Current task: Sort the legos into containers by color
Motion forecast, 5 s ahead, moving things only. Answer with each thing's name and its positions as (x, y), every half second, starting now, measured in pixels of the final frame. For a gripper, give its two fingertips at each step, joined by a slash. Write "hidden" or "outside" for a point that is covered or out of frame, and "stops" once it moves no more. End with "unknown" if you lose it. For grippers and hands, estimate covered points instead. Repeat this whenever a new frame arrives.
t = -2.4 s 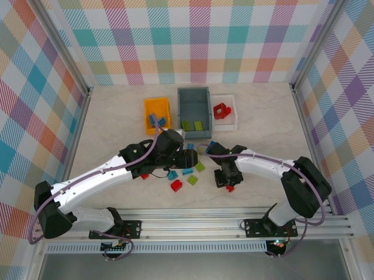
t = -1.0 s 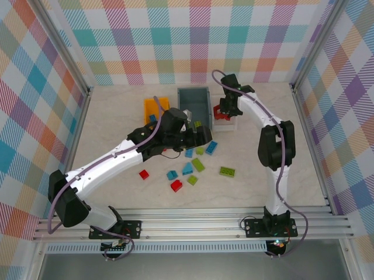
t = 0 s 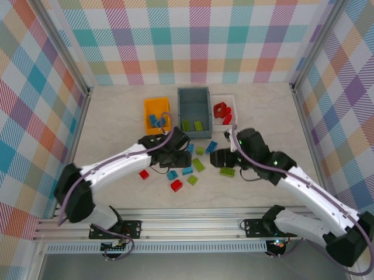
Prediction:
long light blue lego brick: (189, 150) hidden hidden hidden hidden (160, 117) (162, 116) stops
robot's left gripper: (171, 162)/(186, 161) (181, 154)/(193, 156) (184, 150)/(191, 151) (173, 150)/(179, 150) (155, 111)/(160, 109) (154, 116)/(164, 113) (144, 120)/(154, 116) (116, 150)/(127, 144) (113, 153)/(123, 146) (114, 153)/(124, 146) (113, 157)/(126, 147)
robot's right gripper: (211, 155)/(222, 153) (215, 167)/(227, 166) (213, 167)/(225, 166) (212, 164)/(223, 163) (184, 144)/(195, 140) (183, 140)/(195, 137) (171, 162)/(183, 156) (160, 156)/(173, 145) (157, 155)/(167, 143) (157, 154)/(164, 146) (166, 150)/(171, 145)

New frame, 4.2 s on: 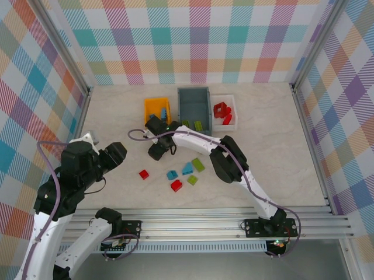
small green lego brick: hidden hidden (201, 149) (201, 149) (201, 149) (201, 149) (201, 149) (201, 149) hidden hidden (188, 121)
robot's left gripper: (113, 153)/(123, 146) (114, 154)/(124, 147) (121, 151)/(134, 141) (166, 143)/(181, 137) (178, 146)/(193, 143) (181, 153)/(195, 151) (194, 153)/(205, 147) (196, 151)/(205, 145) (197, 149)/(199, 147) (193, 119)/(195, 117) (186, 120)/(193, 117)
robot's right gripper: (156, 154)/(165, 143) (158, 153)/(163, 148) (185, 121)/(192, 118) (220, 119)/(227, 119) (218, 116)/(229, 117) (221, 116)/(234, 116) (223, 156)/(235, 154) (222, 156)/(234, 155) (222, 156)/(234, 155) (215, 144)/(227, 143) (212, 136)/(224, 136)

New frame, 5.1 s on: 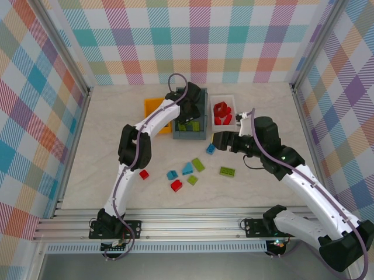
small square red lego brick: (144, 174) (144, 174) (144, 174) hidden hidden hidden hidden (223, 119) stops
robot's left gripper: (187, 120)/(195, 116) (181, 100)/(191, 95) (105, 147)/(118, 138) (74, 173)/(86, 163) (76, 172)/(88, 162) (134, 151)/(147, 145) (184, 149)/(196, 147) (188, 153)/(201, 151) (195, 163)/(209, 161) (178, 165)/(195, 163) (179, 171)/(195, 168)
robot's right gripper: (212, 137)/(224, 137) (214, 142)/(226, 142) (155, 181)/(169, 170) (139, 183)/(152, 172) (143, 175)/(148, 171) (188, 133)/(195, 131) (221, 118)/(228, 119) (218, 114)/(230, 115) (229, 112)/(244, 112) (225, 145)/(237, 146) (223, 147)/(235, 148)

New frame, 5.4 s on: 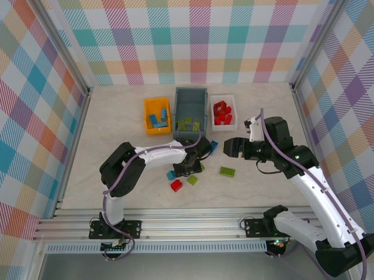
stepped red lego brick: (176, 185) (176, 185) (176, 185) (176, 185) (176, 185) hidden hidden hidden hidden (223, 118) (223, 116)
robot's left gripper: (181, 173)/(194, 171) (178, 166)/(187, 164) (149, 118)/(158, 114) (152, 114)/(162, 110) (149, 112)/(161, 106) (129, 144)/(141, 137) (122, 165)/(134, 158) (126, 165)/(138, 158) (166, 155)/(177, 149) (184, 153)/(197, 150) (201, 156)/(215, 155)
robot's right gripper: (223, 147)/(235, 148) (221, 148)/(234, 149) (185, 150)/(197, 145) (174, 141)/(188, 136) (179, 151)/(192, 145) (169, 195)/(183, 184) (169, 193)/(182, 182) (173, 186)/(180, 181) (218, 127)/(226, 127) (219, 115)/(229, 117) (223, 107)/(236, 110)

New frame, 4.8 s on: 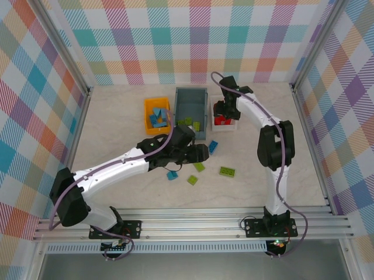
wide green lego brick: (227, 171) (227, 171) (227, 171) hidden hidden hidden (196, 115) (198, 120) stops
robot's left gripper: (192, 156)/(206, 154) (222, 164)/(237, 168) (220, 164)/(224, 178) (225, 166)/(226, 178) (222, 168)/(224, 173) (193, 109)/(198, 110) (195, 115)/(202, 115) (190, 112)/(200, 110) (179, 110)/(191, 107) (144, 153)/(155, 149) (145, 165)/(155, 159)
robot's right gripper: (218, 115)/(230, 116) (240, 112)/(256, 115) (253, 134)/(270, 138) (251, 137)/(268, 141) (249, 137)/(264, 141) (213, 139)/(227, 137) (198, 136)/(212, 132) (202, 140)/(216, 136) (206, 150)/(220, 146) (193, 172)/(207, 162) (192, 170)/(206, 162)

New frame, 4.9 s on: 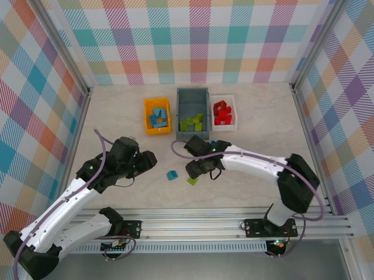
robot's left gripper: (143, 165)/(154, 160) (145, 164)/(155, 158) (146, 161)/(156, 155) (155, 147)/(166, 142) (162, 146)/(173, 142) (169, 149)/(181, 146) (198, 151)/(211, 154) (203, 149)/(216, 155) (208, 152)/(213, 154) (163, 127)/(169, 127) (156, 117)/(162, 115)
robot's right gripper: (193, 171)/(206, 163) (193, 165)/(202, 161) (194, 164)/(200, 162) (190, 118)/(196, 118) (184, 115)/(193, 115) (189, 98)/(198, 98) (224, 134)/(237, 135) (237, 148)/(252, 149) (235, 149)/(250, 150) (199, 157)/(212, 152) (179, 160)/(192, 153)

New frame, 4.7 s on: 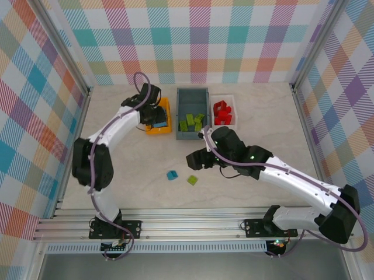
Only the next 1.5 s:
robot's left gripper: (156, 119)/(161, 118) (155, 119)/(164, 116) (154, 119)/(166, 116) (147, 153)/(159, 150)
robot's right gripper: (187, 159)/(200, 153) (180, 159)/(192, 153) (187, 185)/(201, 177) (190, 186)/(199, 177)

